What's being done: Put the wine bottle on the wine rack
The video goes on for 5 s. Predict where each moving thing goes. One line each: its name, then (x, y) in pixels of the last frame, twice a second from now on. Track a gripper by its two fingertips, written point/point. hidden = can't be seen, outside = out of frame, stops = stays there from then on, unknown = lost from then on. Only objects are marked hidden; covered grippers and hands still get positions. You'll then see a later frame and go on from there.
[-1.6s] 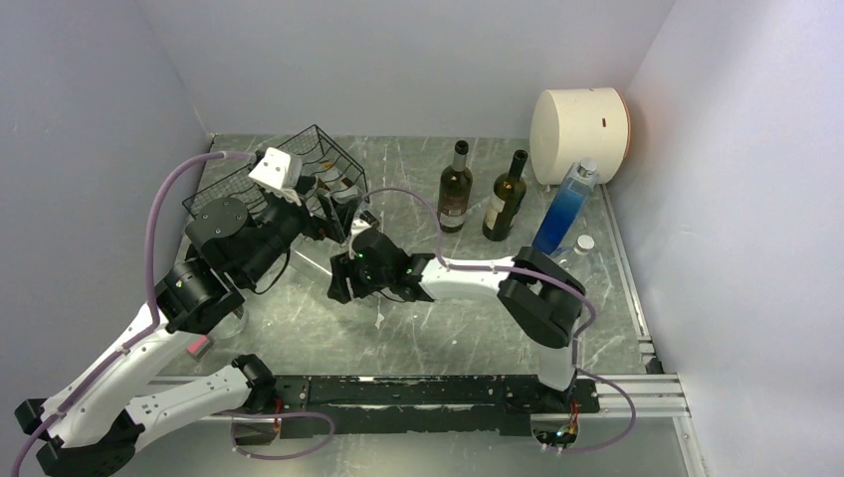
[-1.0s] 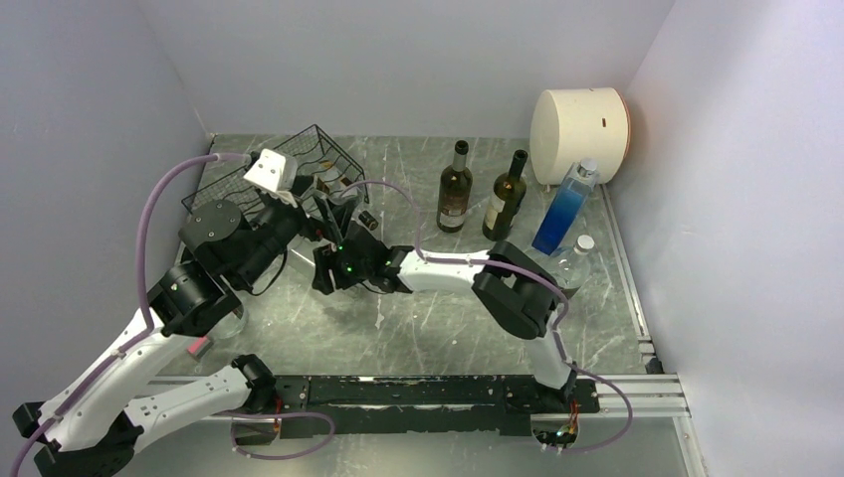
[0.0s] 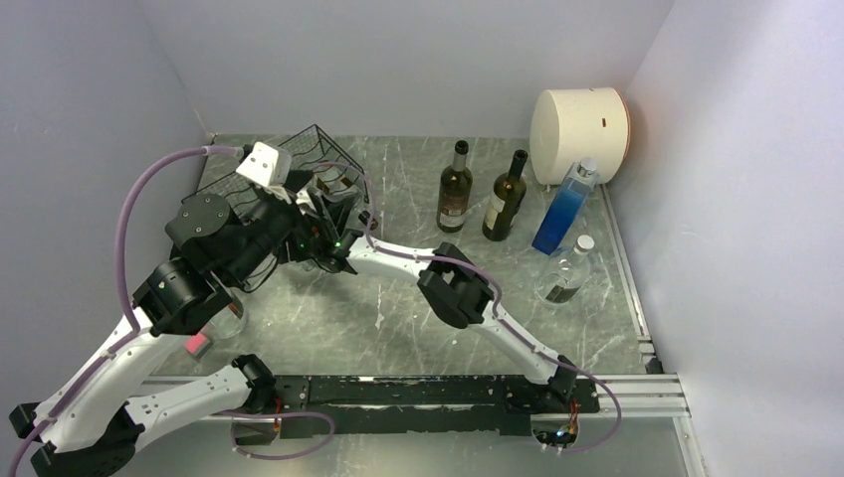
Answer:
wine bottle with brown label: (454, 191) (454, 191) (454, 191) (454, 191) (454, 191) (454, 191) (454, 191) (454, 191) (454, 197) (448, 226) (434, 239)
robot's left gripper: (314, 172)/(357, 193) (316, 172)/(359, 193) (317, 173)/(359, 194) (313, 173)/(356, 194) (303, 171)/(347, 192) (307, 179)/(351, 196) (323, 179)/(366, 192) (327, 180)/(369, 194) (330, 181)/(372, 195) (373, 217)/(406, 237) (406, 243)/(428, 271)
robot's right gripper: (277, 251)/(297, 246) (278, 250)/(300, 245) (272, 248)/(301, 242) (269, 238)/(304, 231) (313, 247)/(346, 238) (417, 175)/(448, 176) (448, 162)/(477, 165) (451, 159)/(468, 158) (451, 161)/(461, 159) (450, 196)/(460, 193) (437, 207)/(446, 203)

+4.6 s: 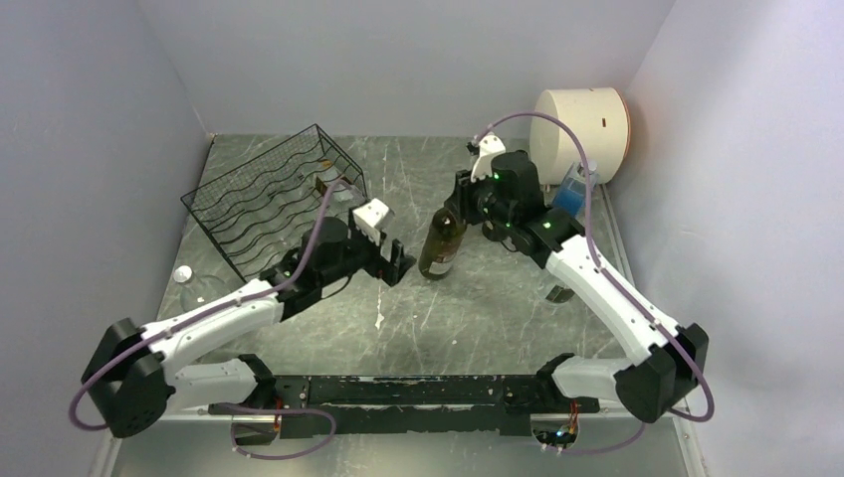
wine bottle with brown label: (446, 236) (430, 240) (425, 239) (427, 229) (428, 211) (425, 199) (422, 203) (420, 202) (418, 203) (416, 207) (434, 195)
robot's left gripper: (387, 236)/(415, 260) (410, 243)/(429, 272) (413, 248)/(426, 275) (415, 223)/(427, 255) (418, 189)/(422, 222) (418, 168)/(412, 193) (420, 171)/(411, 193) (419, 171)/(409, 193) (418, 171)/(407, 194) (418, 176)/(408, 200) (417, 164)/(414, 196)
robot's right gripper: (448, 202)/(458, 198) (434, 209)/(443, 205) (429, 211)/(437, 206) (429, 206)/(453, 189) (464, 197)/(496, 173) (469, 224)/(502, 203) (457, 246)/(483, 228) (451, 246)/(472, 234) (449, 251)/(460, 244) (446, 253)/(454, 247) (453, 244)/(463, 238)

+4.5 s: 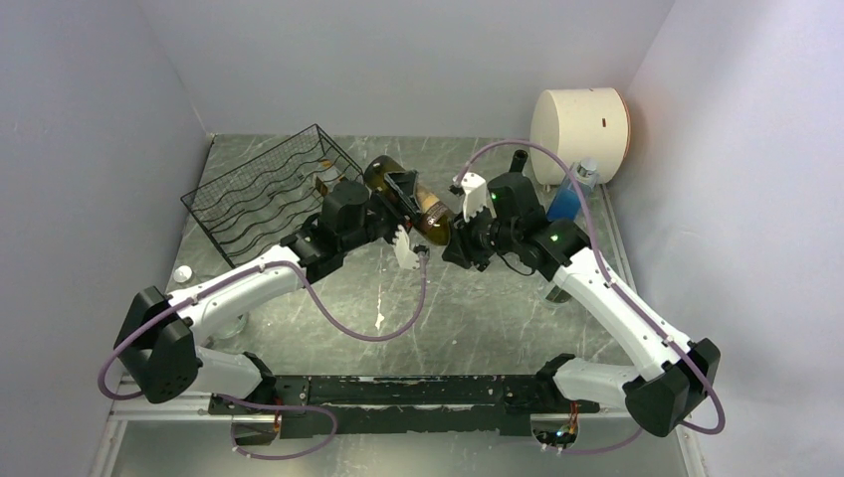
wine bottle with brown label: (415, 207) (435, 195) (448, 192) (424, 234) (368, 269) (309, 287) (285, 285) (278, 284) (267, 279) (256, 266) (246, 252)
robot's left gripper: (418, 176)/(407, 201) (415, 161)/(415, 194) (374, 156)/(407, 188) (345, 165)/(387, 183) (329, 155)/(373, 172) (296, 158)/(342, 176) (275, 167)/(321, 187) (276, 173)/(322, 195) (281, 176)/(326, 200) (291, 177)/(335, 201) (295, 176)/(338, 201)
robot's right gripper: (445, 254)/(454, 247) (456, 241)/(467, 235) (460, 242)/(471, 238) (438, 287)/(448, 283) (400, 317)/(409, 310) (343, 331)/(351, 322) (322, 332)/(332, 324) (306, 331)/(316, 324) (295, 328)/(305, 321) (278, 304)/(288, 299) (263, 293)/(275, 288)

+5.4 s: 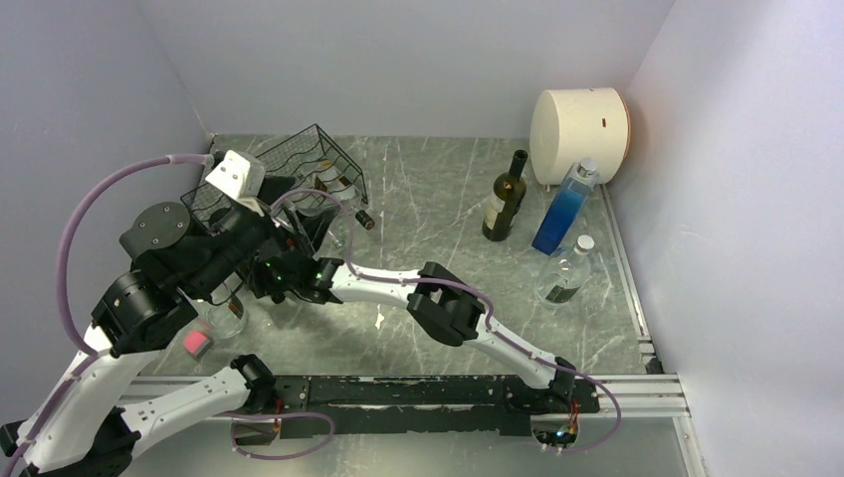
wine bottle with white label: (505, 200) (505, 200) (505, 200) (505, 200) (505, 200) (505, 200) (505, 200) (504, 202) (496, 210) (464, 230) (443, 252)
robot's left gripper: (298, 179)/(340, 204) (300, 180)/(341, 205) (296, 179)/(338, 204) (287, 177)/(330, 200) (277, 176)/(322, 198) (304, 185)/(346, 204) (330, 197)/(369, 214) (336, 196)/(375, 212) (353, 200)/(389, 218) (393, 229)/(420, 253) (418, 249)/(434, 281)
robot's right gripper: (250, 286)/(268, 279) (246, 282)/(267, 274) (253, 277)/(279, 268) (285, 289)/(306, 280) (389, 196)/(417, 192) (471, 143)/(506, 145) (514, 142)/(547, 147) (510, 163)/(523, 164) (500, 173)/(512, 171) (476, 190)/(487, 187) (454, 203)/(461, 199)

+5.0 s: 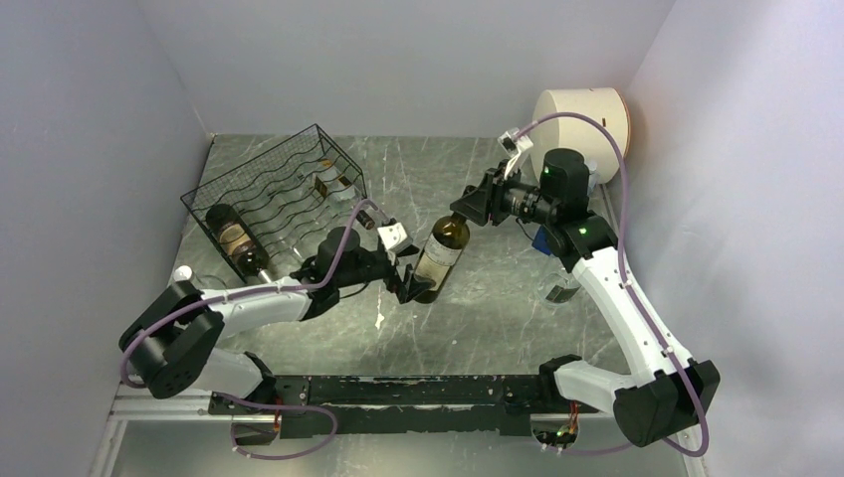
wine bottle with white label: (442, 254) (434, 261) (430, 253) (432, 217) (431, 193) (429, 189) (424, 190) (423, 188) (436, 174) (443, 166) (386, 176)
robot's left gripper: (420, 252)/(434, 283) (433, 257)/(442, 290) (432, 253)/(440, 282) (424, 194)/(434, 229) (430, 166)/(427, 192) (434, 164)/(426, 184) (436, 165)/(426, 184) (432, 165)/(422, 185) (425, 156)/(427, 187) (388, 158)/(413, 192) (323, 134)/(372, 145)
robot's right gripper: (452, 204)/(460, 199) (444, 213)/(449, 207) (444, 222)/(452, 204) (465, 189)/(488, 165) (480, 192)/(508, 175) (468, 224)/(490, 213) (448, 242)/(463, 233) (445, 247)/(454, 241) (453, 232)/(464, 228) (457, 226)/(467, 222) (418, 234)/(428, 230)

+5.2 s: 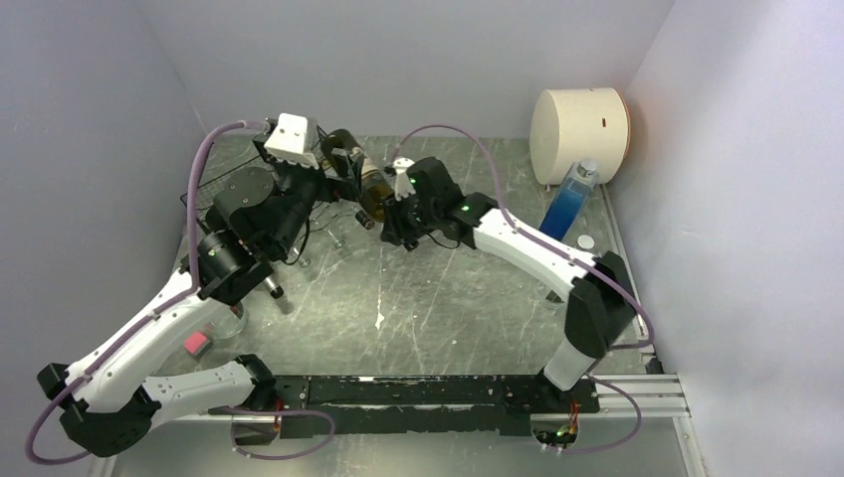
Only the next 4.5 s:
wine bottle with white label: (363, 181) (333, 158) stops
robot's left gripper: (313, 144)/(362, 154) (299, 162)/(347, 174) (302, 165)/(350, 177) (302, 169)/(350, 181) (306, 171)/(354, 183) (299, 169)/(347, 181) (309, 170)/(355, 185) (315, 171)/(361, 186) (322, 173)/(366, 189) (325, 175)/(369, 191)
robot's right gripper: (383, 236)/(392, 231) (354, 211)/(363, 206) (353, 213)/(362, 208) (354, 207)/(366, 199) (343, 198)/(367, 183) (367, 170)/(401, 158) (492, 161)/(533, 167) (551, 161)/(595, 179) (569, 172)/(608, 193) (562, 176)/(596, 191)

